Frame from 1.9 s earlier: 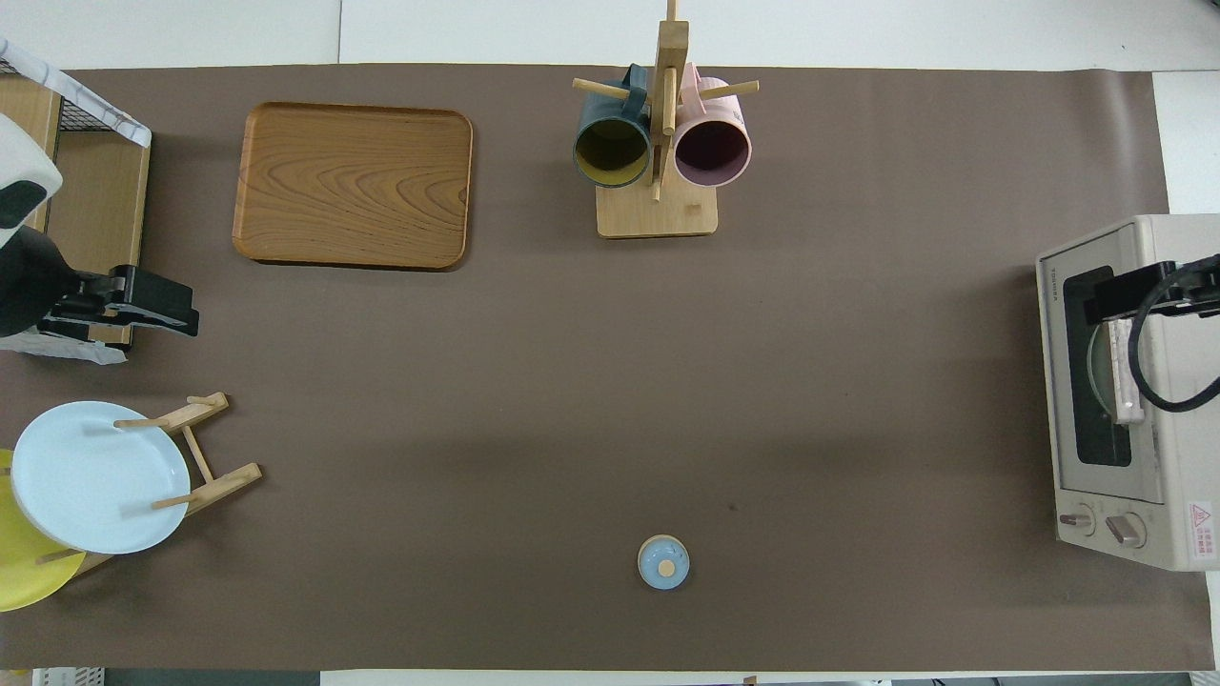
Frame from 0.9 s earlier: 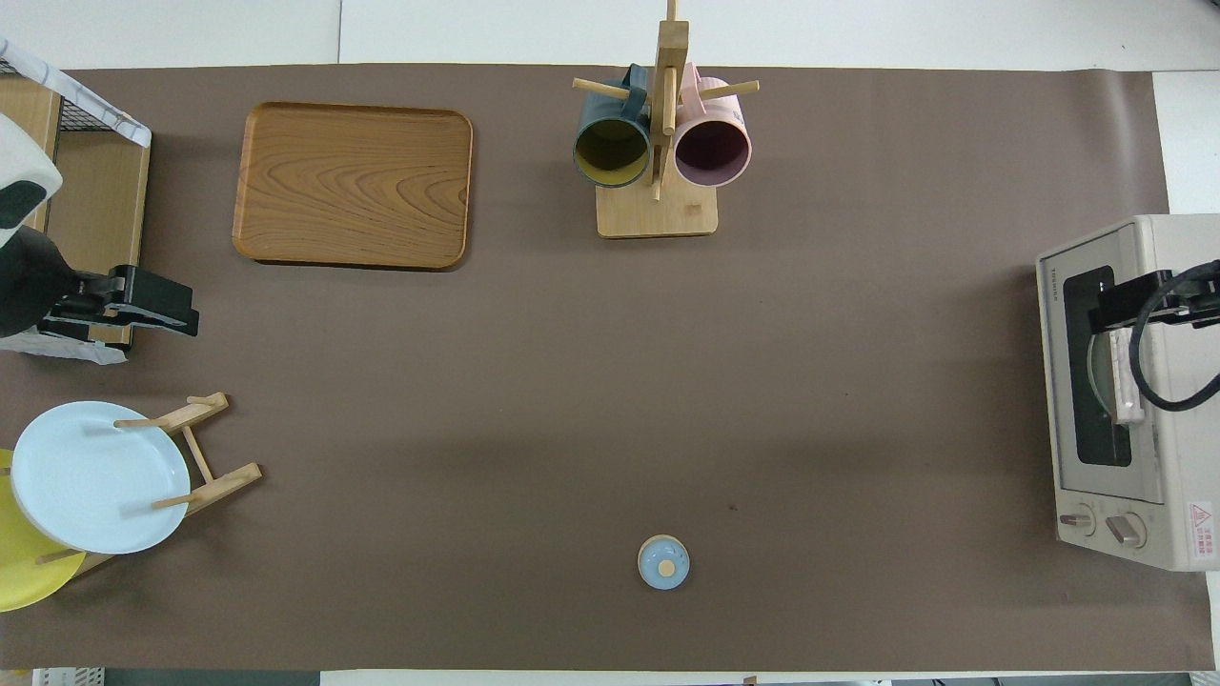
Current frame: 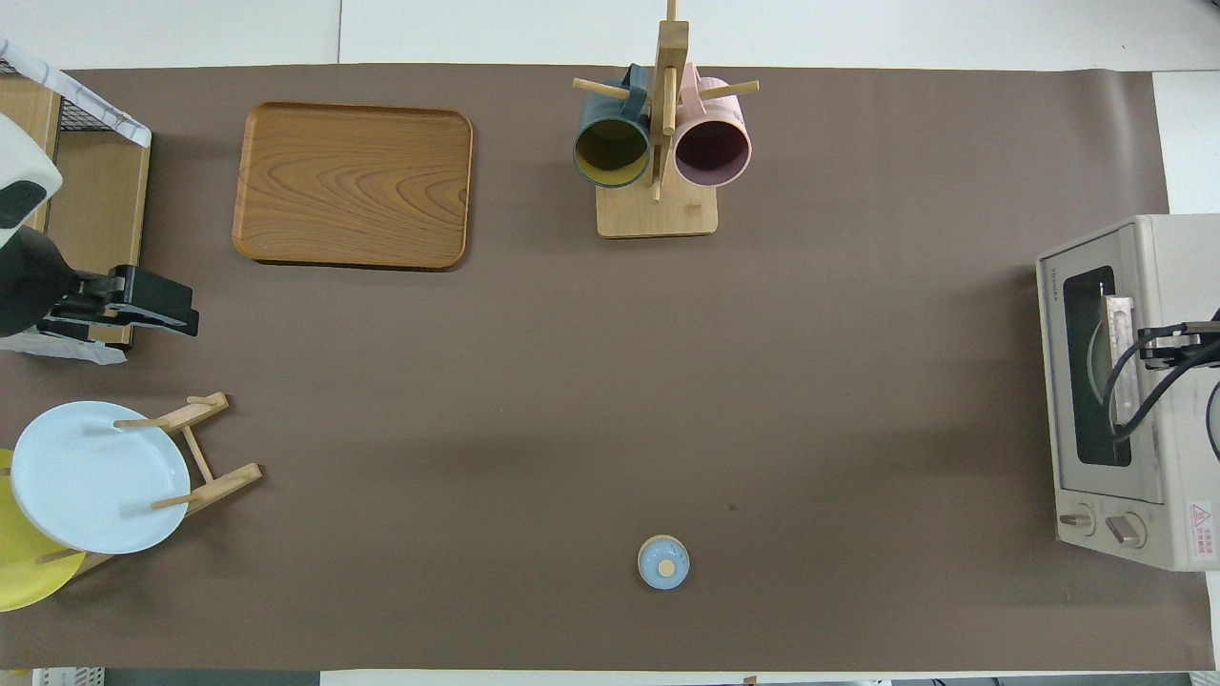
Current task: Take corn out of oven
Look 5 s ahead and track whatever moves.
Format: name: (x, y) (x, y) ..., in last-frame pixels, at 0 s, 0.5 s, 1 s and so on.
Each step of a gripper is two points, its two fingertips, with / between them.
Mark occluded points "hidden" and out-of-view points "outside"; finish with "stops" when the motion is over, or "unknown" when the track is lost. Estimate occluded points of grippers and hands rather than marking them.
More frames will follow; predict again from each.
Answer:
toaster oven door: (1094, 358) (1094, 358) (1094, 358) (1094, 358) (1070, 361) (1023, 367) (1002, 369) (993, 371) stops
robot's right gripper: (1157, 355)/(1156, 355) (1148, 353)/(1147, 353) (1125, 358)/(1125, 358) (1127, 357)/(1126, 357) (1068, 357)/(1067, 357) (966, 351)/(966, 351) (922, 353)/(922, 354) (900, 345)/(900, 345) (888, 333)/(877, 334) (1003, 338)/(943, 344) (1027, 350)/(982, 361)

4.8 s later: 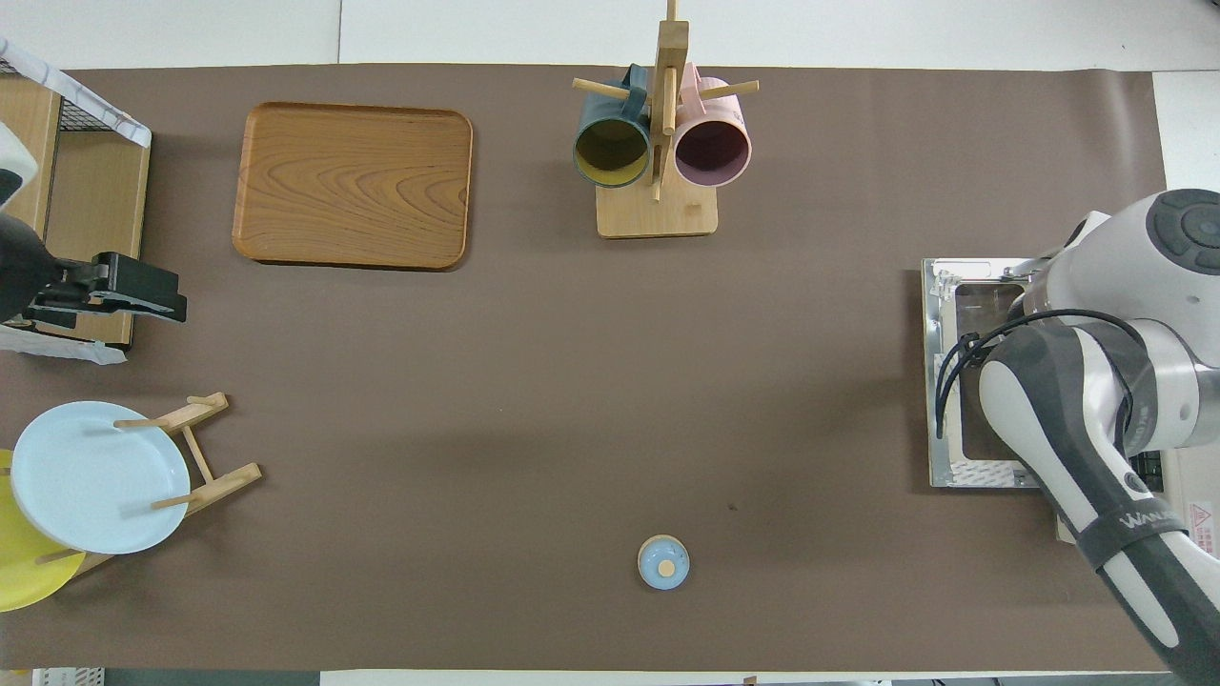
light green plate: hidden hidden (1075, 335) hidden (759, 375) (696, 380) (652, 383) stops
yellow corn cob: hidden hidden (1060, 332) hidden (770, 373) (708, 379) (662, 383) hidden (654, 383) stops
robot's left gripper: (169, 306)/(63, 313) (168, 304)/(62, 312) (168, 302)/(62, 309) (167, 298)/(61, 306) (167, 296)/(61, 304) (167, 294)/(61, 302) (169, 293)/(64, 301) (187, 294)/(83, 300) (375, 310)/(281, 303) (567, 319)/(486, 316) (650, 337)/(578, 337)
robot's right gripper: (1018, 347)/(972, 357) (1016, 357)/(981, 366) (1023, 364)/(1021, 365) (919, 357)/(917, 357) (733, 365)/(731, 365) (593, 376)/(592, 376) (597, 372)/(564, 367) (737, 318)/(673, 317) (861, 355)/(816, 354) (886, 370)/(881, 369) (911, 373)/(906, 373)

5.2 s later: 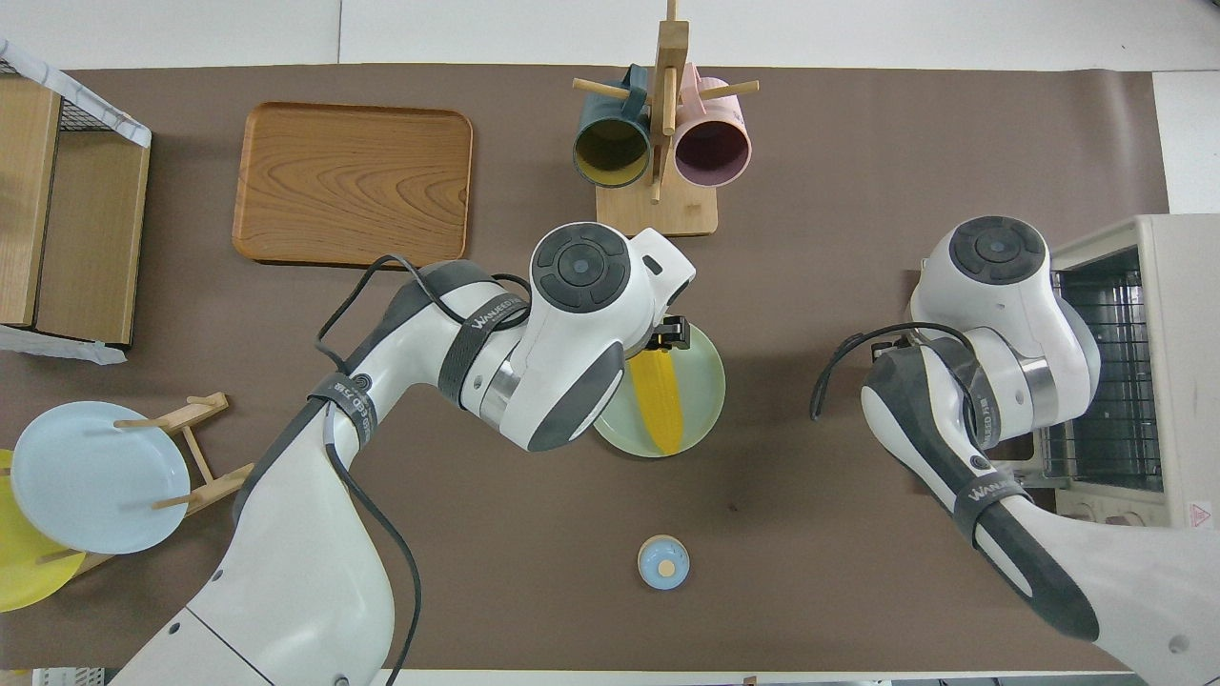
toaster oven door: (991, 372) (993, 371) (1024, 367) (1056, 362) (1089, 359) stops
yellow corn cob: (654, 383) (654, 383) (658, 384) (657, 384) (651, 383) (530, 305) (397, 213) (352, 179) (349, 168) stops
robot's left gripper: (660, 336)/(589, 337) (677, 354)/(610, 357) (685, 359)/(618, 365) (682, 366)/(621, 371) (661, 360)/(621, 364) (556, 279)/(515, 288) (400, 190)/(358, 197) (356, 155)/(317, 158) (370, 155)/(332, 157) (379, 149)/(319, 151) (348, 135)/(277, 136)
robot's right gripper: (920, 372)/(914, 372) (922, 373)/(915, 373) (961, 375)/(953, 376) (1087, 371)/(1076, 373) (1152, 383)/(1120, 388) (1203, 357)/(1115, 366) (1191, 326)/(1082, 346) (1180, 307)/(1070, 326) (1163, 297)/(1053, 318) (1164, 295)/(1052, 310) (1195, 281)/(1080, 291)

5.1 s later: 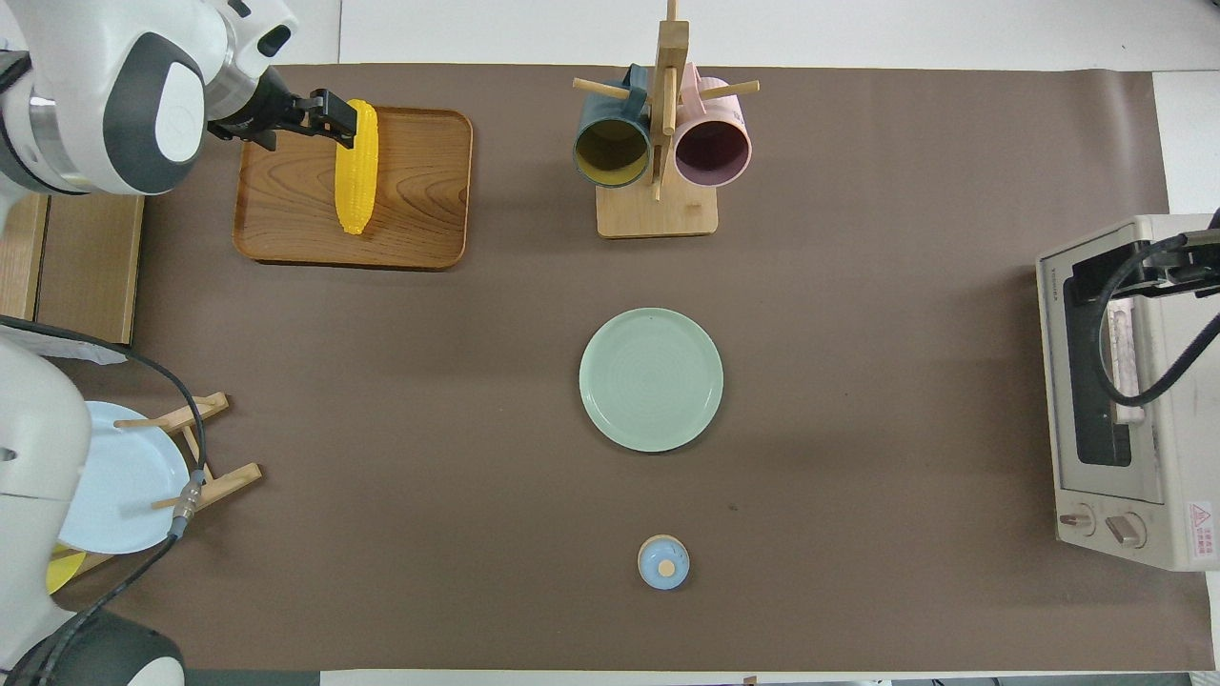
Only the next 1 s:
robot's left gripper: (332, 133)/(257, 137) (238, 220)/(139, 226) (204, 340)/(92, 351)

